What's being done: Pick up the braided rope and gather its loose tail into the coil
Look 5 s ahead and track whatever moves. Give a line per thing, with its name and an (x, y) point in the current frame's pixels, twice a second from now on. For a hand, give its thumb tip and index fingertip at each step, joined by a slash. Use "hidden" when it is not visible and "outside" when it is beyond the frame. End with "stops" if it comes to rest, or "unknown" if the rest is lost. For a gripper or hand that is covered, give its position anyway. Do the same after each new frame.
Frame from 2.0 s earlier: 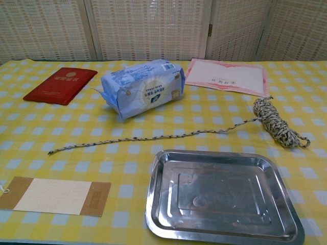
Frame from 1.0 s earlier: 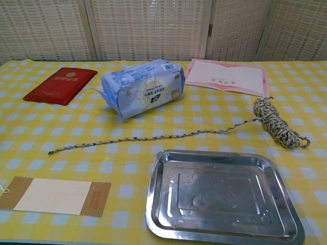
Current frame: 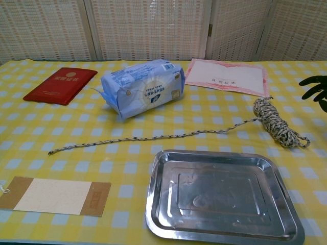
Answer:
braided rope coil with loose tail: (264, 124) (264, 124) (250, 125) (244, 125) (244, 125) (244, 125) (244, 125) (245, 126) (248, 126) (251, 120) (249, 109)
right robot hand: (320, 101)/(302, 99) (283, 101)/(272, 105) (252, 111)/(242, 111) (263, 115)/(259, 96) (290, 124)/(287, 89) (279, 131)/(266, 104) (272, 135)/(257, 113) (264, 134)/(252, 116) (266, 132)/(255, 116) (267, 124)/(256, 108) (266, 113)/(253, 96)

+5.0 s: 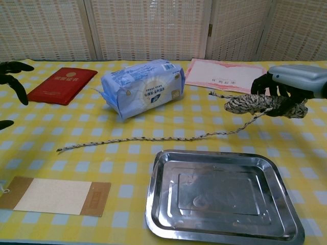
braided rope coil with loose tail: (249, 109) (248, 111) (249, 110) (248, 111) (249, 112) (249, 113) (242, 103) (216, 83) (187, 85) (171, 91) (163, 73)
left robot hand: (13, 122)/(26, 104) (64, 134)/(72, 121) (77, 141)/(83, 131) (77, 147)/(81, 139) (78, 148)/(80, 143) (78, 146)/(79, 142) (68, 125)/(70, 121) (72, 84)/(74, 81) (102, 26)/(105, 25) (138, 0)/(141, 0) (143, 1)/(147, 1)
right robot hand: (266, 113)/(253, 96) (265, 115)/(253, 98) (266, 114)/(254, 96) (265, 116)/(253, 99) (265, 116)/(253, 100) (264, 116)/(253, 100) (260, 108)/(248, 90) (236, 90)/(221, 62) (207, 96)/(186, 65) (185, 104)/(167, 73) (167, 84)/(162, 55)

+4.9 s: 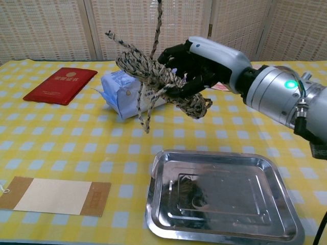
braided rope coil with loose tail: (161, 81) (172, 42) (208, 23) (205, 26) (196, 32) (172, 57) (141, 77) (132, 76) (143, 54) (160, 32) (165, 20)
left robot hand: (153, 0)/(157, 0) (104, 7)/(107, 3) (60, 72)/(63, 69) (68, 90)/(71, 87) (72, 82)/(74, 79) (81, 50)/(83, 47) (106, 15)/(108, 11) (125, 2)/(129, 1) (116, 11)/(120, 7) (99, 34)/(102, 30) (100, 57)/(102, 52)
right robot hand: (167, 92)/(158, 63) (170, 49)/(176, 22) (205, 15)/(211, 5) (202, 9)/(209, 0) (192, 21)/(199, 0) (178, 63)/(176, 27) (148, 88)/(140, 52) (133, 85)/(131, 56) (138, 58)/(146, 37) (152, 29)/(163, 10) (158, 5)/(169, 1)

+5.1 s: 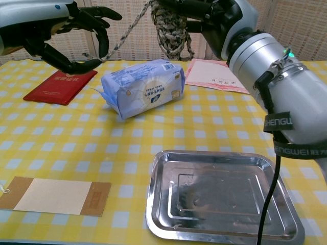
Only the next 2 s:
braided rope coil with loose tail: (166, 18) (186, 22) (210, 27) (223, 37) (228, 41)
left robot hand: (101, 62)/(103, 57) (87, 63)/(104, 56) (56, 67)/(62, 27) (16, 60)/(14, 16) outside
right robot hand: (158, 1)/(170, 0) (179, 5)/(185, 0) (197, 20)/(200, 1) (225, 44)/(216, 8) (229, 48)/(221, 13)

